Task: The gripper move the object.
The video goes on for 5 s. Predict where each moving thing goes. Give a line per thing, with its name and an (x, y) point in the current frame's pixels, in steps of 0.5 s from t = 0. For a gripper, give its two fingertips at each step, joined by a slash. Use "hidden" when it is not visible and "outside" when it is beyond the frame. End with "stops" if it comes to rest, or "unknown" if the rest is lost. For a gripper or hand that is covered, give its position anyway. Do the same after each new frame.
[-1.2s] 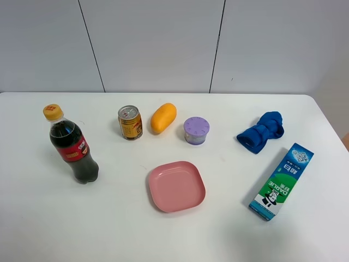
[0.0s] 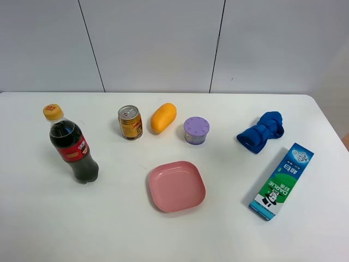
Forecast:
rolled blue cloth: (261, 132) (261, 132) (261, 132) (262, 132) (265, 110) (236, 71) (146, 75) (115, 112) (95, 156) (88, 188) (86, 205)
black robot gripper: outside outside (257, 115)/(285, 135) (256, 121)/(278, 137) (260, 106)/(270, 115) (231, 66)/(236, 75) (145, 73)/(142, 85) (118, 115)/(113, 129) (100, 161)/(96, 177) (90, 193)/(88, 210) (87, 211)/(84, 229)

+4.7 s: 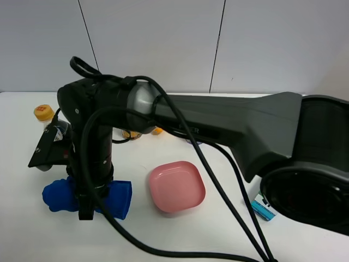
rolled blue cloth: (87, 198) (85, 209) (89, 215) (96, 221) (98, 221) (101, 221) stops
black robot gripper: (88, 202)/(86, 219) (86, 217)/(84, 235) (89, 221)/(87, 240) (91, 215)/(88, 234) (82, 177)/(74, 195) (72, 139)/(61, 157) outside outside outside outside outside

